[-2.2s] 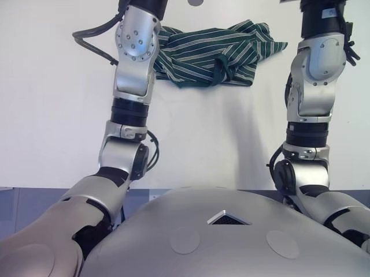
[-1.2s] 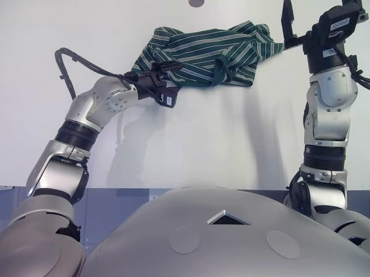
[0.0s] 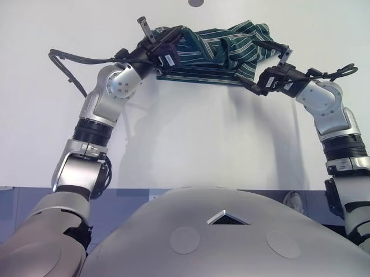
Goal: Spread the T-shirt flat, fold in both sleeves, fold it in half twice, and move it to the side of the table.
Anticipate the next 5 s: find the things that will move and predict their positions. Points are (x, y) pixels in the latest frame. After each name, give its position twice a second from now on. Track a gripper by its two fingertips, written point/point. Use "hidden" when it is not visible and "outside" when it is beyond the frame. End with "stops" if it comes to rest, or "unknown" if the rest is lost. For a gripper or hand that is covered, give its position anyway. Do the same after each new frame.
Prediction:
green striped T-shirt: (209, 55) (209, 55) (209, 56) (206, 60) (207, 60) (210, 58) (214, 69) (214, 128) (210, 142) (213, 106) (209, 90)
left gripper: (183, 27)/(183, 33) (197, 45)/(196, 50) (210, 63)/(209, 68) (215, 99)/(214, 104) (219, 98)/(218, 102) (212, 78)/(211, 82) (199, 68)/(198, 72) (191, 132)/(189, 136) (191, 113)/(189, 117) (184, 35)/(184, 39) (176, 26)/(179, 28)
right gripper: (234, 75)/(253, 42) (235, 56)/(246, 24) (236, 37)/(239, 6) (230, 63)/(227, 47) (222, 62)/(220, 55) (222, 67)/(221, 63) (227, 90)/(227, 86) (247, 147)/(246, 142) (260, 125)/(259, 120) (256, 44)/(256, 40) (238, 21)/(240, 18)

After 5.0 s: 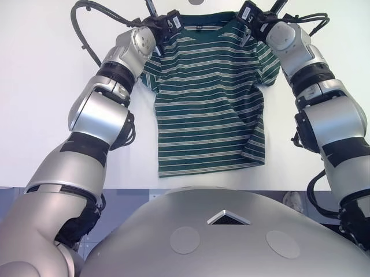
left gripper: (176, 26)/(179, 28) (141, 39)/(153, 42) (106, 53)/(127, 56) (112, 61)/(132, 57) (121, 63)/(134, 58) (134, 52)/(139, 51) (165, 48)/(169, 49) (177, 54)/(191, 58) (163, 18)/(190, 20) (152, 0)/(184, 0) (150, 0)/(181, 0)
right gripper: (238, 21)/(240, 18) (260, 22)/(270, 18) (281, 22)/(300, 17) (283, 21)/(303, 16) (281, 20)/(300, 15) (279, 20)/(299, 15) (277, 20)/(296, 15) (275, 21)/(294, 16) (279, 40)/(298, 42) (275, 53)/(290, 57) (273, 56)/(281, 57)

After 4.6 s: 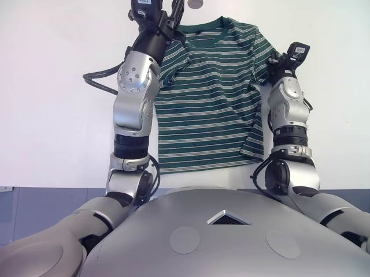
green striped T-shirt: (212, 92) (210, 92) (210, 92) (207, 95) (207, 96) (207, 98) (213, 103) (215, 104) (214, 103) (215, 104) (217, 105)
left gripper: (151, 0)/(183, 0) (150, 0)/(180, 0) (151, 0)/(182, 0) (151, 0)/(182, 0) (151, 0)/(182, 0) (175, 84)/(182, 98) (190, 133)/(192, 147) (193, 140)/(195, 154) (186, 136)/(189, 149) (183, 122)/(187, 136) (180, 105)/(186, 121)
right gripper: (273, 54)/(287, 57) (273, 57)/(279, 57) (263, 43)/(268, 43) (231, 47)/(235, 45) (211, 32)/(226, 22) (237, 119)/(245, 103) (276, 160)/(276, 144) (263, 161)/(263, 146) (276, 149)/(274, 133) (284, 141)/(283, 125) (288, 135)/(289, 119)

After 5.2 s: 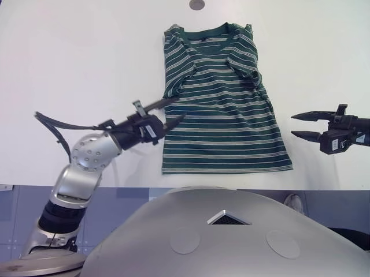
green striped T-shirt: (218, 106) (218, 106) (218, 106) (217, 106) (217, 106) (217, 106) (217, 106) (216, 106) (215, 110) (213, 113) (214, 104)
left gripper: (179, 98)/(186, 115) (179, 123)/(183, 139) (179, 148)/(180, 163) (179, 163)/(178, 177) (179, 162)/(177, 176) (178, 162)/(175, 175) (178, 162)/(175, 171) (178, 162)/(175, 167) (172, 166)/(170, 171) (166, 170)/(164, 174) (162, 134)/(160, 139)
right gripper: (290, 132)/(291, 117) (290, 144)/(289, 128) (290, 157)/(287, 140) (289, 164)/(285, 148) (286, 166)/(283, 151) (284, 167)/(281, 154) (281, 166)/(279, 157) (279, 163)/(277, 159) (282, 162)/(280, 157) (284, 161)/(283, 156) (288, 127)/(287, 122)

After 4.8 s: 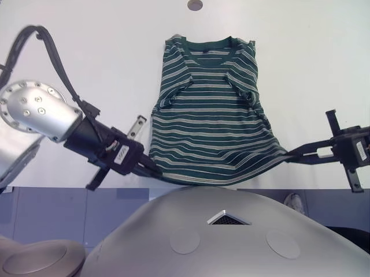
green striped T-shirt: (212, 115) (216, 87) (206, 73) (200, 62) (203, 61) (205, 62) (214, 72) (225, 86) (234, 96) (234, 95) (233, 83)
left gripper: (163, 172)/(161, 177) (160, 78)/(158, 82) (151, 33)/(148, 38) (151, 11)/(149, 16) outside outside outside outside outside (228, 100)/(227, 115) (220, 96)/(225, 104)
right gripper: (286, 160)/(284, 155) (292, 78)/(291, 73) (267, 49)/(266, 44) (259, 41)/(259, 36) (262, 18)/(269, 7) (190, 43)/(203, 30) (193, 75)/(201, 62) (219, 104)/(220, 92) (246, 136)/(241, 124) (269, 168)/(261, 151) (255, 152)/(251, 135)

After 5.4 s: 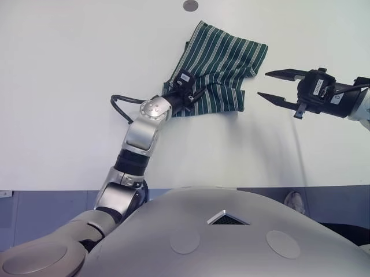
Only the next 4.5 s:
green striped T-shirt: (214, 72) (209, 90) (210, 102) (229, 114) (229, 114) (229, 114) (227, 114) (219, 123) (213, 134) (210, 125)
left gripper: (191, 80)/(206, 88) (188, 96)/(202, 108) (206, 76)/(216, 91) (201, 100)/(202, 121) (197, 130)/(192, 151) (203, 139)/(196, 156) (206, 144)/(201, 153) (197, 159)/(194, 165) (184, 159)/(182, 166) (185, 133)/(183, 139)
right gripper: (257, 93)/(265, 74) (243, 92)/(249, 74) (227, 152)/(228, 137) (250, 108)/(255, 88) (276, 136)/(277, 118) (275, 152)/(271, 139) (265, 150)/(260, 144) (260, 153)/(256, 151) (269, 159)/(266, 152) (260, 127)/(259, 120)

